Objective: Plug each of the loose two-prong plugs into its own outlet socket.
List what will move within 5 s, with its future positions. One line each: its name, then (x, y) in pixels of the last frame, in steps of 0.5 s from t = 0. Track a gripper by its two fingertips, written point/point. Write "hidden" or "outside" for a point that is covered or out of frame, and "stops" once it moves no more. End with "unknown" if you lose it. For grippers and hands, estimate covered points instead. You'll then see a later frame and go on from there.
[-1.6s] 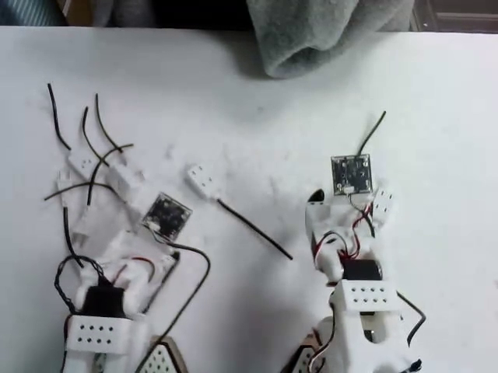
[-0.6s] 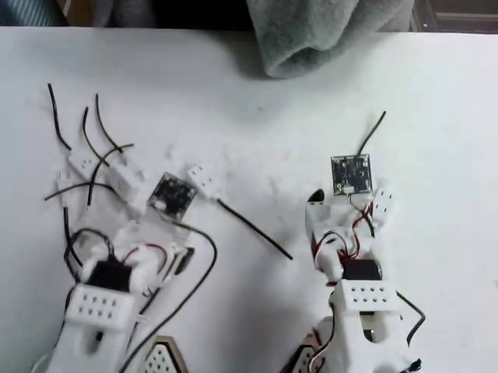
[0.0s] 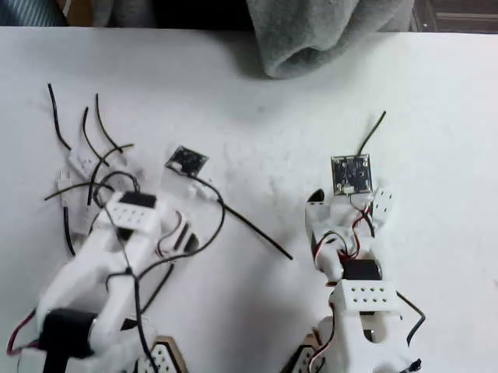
white two-prong plug with black cord: (178, 247) (178, 247) (178, 247) (181, 235) (185, 221) (216, 190) (240, 170) (241, 168) (240, 167) hidden (239, 170)
left gripper: (160, 239)/(192, 249) (164, 241)/(191, 250) (169, 243)/(189, 251) (174, 230)/(192, 239) (177, 215)/(195, 223) (209, 182)/(227, 194) (233, 159)/(252, 173) (234, 158)/(255, 170) stops
right gripper: (321, 190)/(331, 190) (321, 190)/(331, 190) (321, 190)/(331, 190) (321, 190)/(331, 190) (321, 190)/(331, 190) (321, 190)/(331, 190) (318, 176)/(333, 175) (298, 144)/(327, 139) (257, 140)/(290, 128) (226, 163)/(247, 146) (249, 138)/(259, 133)

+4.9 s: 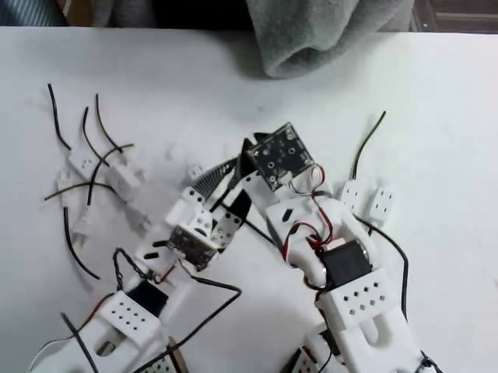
white two-prong plug with black cord: (239, 170) (239, 170) (238, 170) (238, 169) (238, 169) (230, 165) (216, 158) (175, 141) hidden hidden hidden
left gripper: (236, 159)/(254, 169) (235, 157)/(254, 168) (235, 156)/(253, 167) (234, 156)/(253, 167) (234, 158)/(253, 168) (225, 154)/(244, 164) (210, 147)/(230, 155) (168, 134)/(187, 136) (105, 129)/(124, 128) (61, 135)/(79, 131) (61, 138)/(79, 133)
right gripper: (247, 139)/(257, 134) (260, 133)/(270, 128) (274, 127)/(284, 123) (279, 123)/(289, 119) (250, 127)/(259, 123) (264, 124)/(274, 121) (308, 117)/(318, 115) (326, 180)/(337, 179) (291, 195)/(303, 190) (215, 190)/(232, 178) (206, 189)/(225, 177)

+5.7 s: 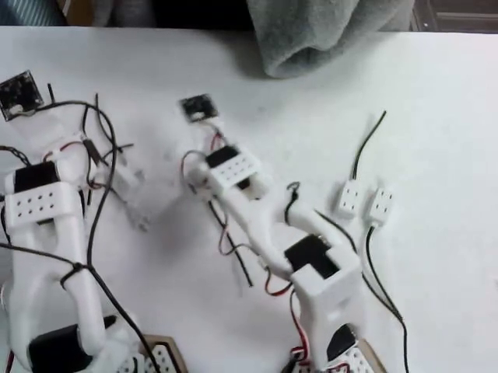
white outlet socket with straight black cord: (202, 183) (219, 172) (231, 165) (262, 146) (301, 131) (303, 124) (303, 124) (304, 126) (291, 136) (262, 142) (212, 168)
left gripper: (61, 141)/(79, 137) (62, 143)/(80, 138) (63, 143)/(82, 139) (70, 143)/(89, 139) (75, 143)/(93, 140) (75, 143)/(93, 140) (75, 143)/(93, 140) (75, 143)/(93, 140) (75, 144)/(94, 141) (77, 147)/(95, 144) (77, 148)/(96, 145)
right gripper: (193, 188)/(215, 176) (211, 173)/(231, 168) (215, 158)/(239, 158) (237, 134)/(270, 137) (260, 133)/(304, 134) (289, 124)/(315, 129) (292, 122)/(315, 129) (295, 122)/(315, 131) (281, 132)/(301, 140) (250, 137)/(271, 144) (199, 164)/(223, 168)

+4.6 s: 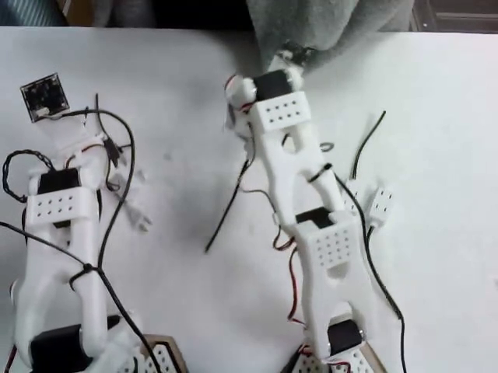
white outlet socket with straight black cord: (256, 143) (202, 175) (199, 184) (207, 185) stops
left gripper: (77, 148)/(96, 145) (77, 148)/(96, 145) (70, 148)/(89, 145) (70, 148)/(89, 145) (76, 147)/(95, 145) (110, 145)/(129, 145) (162, 146)/(180, 150) (206, 149)/(224, 155) (216, 159)/(234, 166) (200, 162)/(218, 169) (203, 169)/(221, 174)
right gripper: (244, 138)/(265, 145) (188, 171)/(212, 173) (182, 184)/(211, 182) (202, 154)/(233, 154) (261, 106)/(295, 108) (363, 116)/(394, 126) (381, 171)/(404, 179) (394, 217)/(412, 222) (391, 228)/(406, 231) stops

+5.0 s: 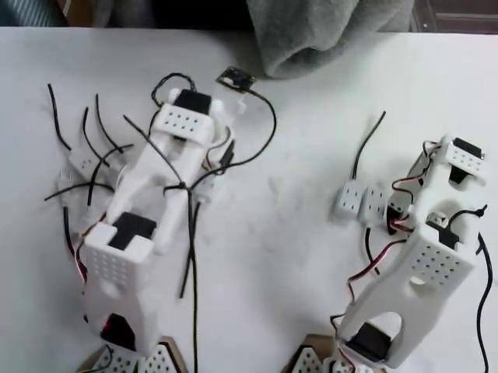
white two-prong plug with black cord: (212, 173) (212, 171) (215, 173) (211, 173) (211, 171) (210, 173) (208, 174) (207, 175) (202, 179) (197, 184) (195, 186)
white outlet socket with straight black cord: (209, 184) (209, 184) (210, 184) (209, 184) (209, 184) (209, 184) (206, 184) (203, 185) (197, 190) (191, 195) (190, 197)
left gripper: (203, 169)/(221, 174) (204, 167)/(222, 173) (206, 168)/(224, 174) (203, 169)/(221, 175) (202, 167)/(220, 173) (201, 169)/(219, 174) (200, 170)/(217, 176) (198, 171)/(216, 177) (193, 175)/(211, 181) (188, 180)/(206, 186) (186, 182)/(203, 188)

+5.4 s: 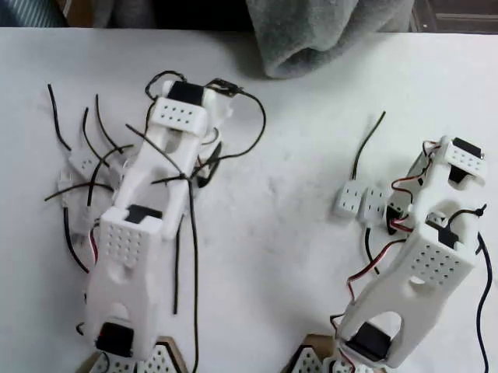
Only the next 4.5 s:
white two-prong plug with black cord: (194, 186) (194, 185) (185, 210) (184, 219) (192, 205) (187, 211) (180, 228) (182, 224) (176, 235) (175, 242)
white outlet socket with straight black cord: (190, 197) (190, 196) (182, 221) (176, 232) (174, 223) (173, 228) (175, 234) stops
left gripper: (184, 182)/(202, 187) (184, 181)/(202, 186) (176, 206)/(193, 213) (175, 215)/(191, 222) (184, 200)/(201, 207) (178, 207)/(195, 214) (171, 225)/(188, 232) (174, 221)/(191, 228) (167, 232)/(183, 239) (165, 241)/(182, 248)

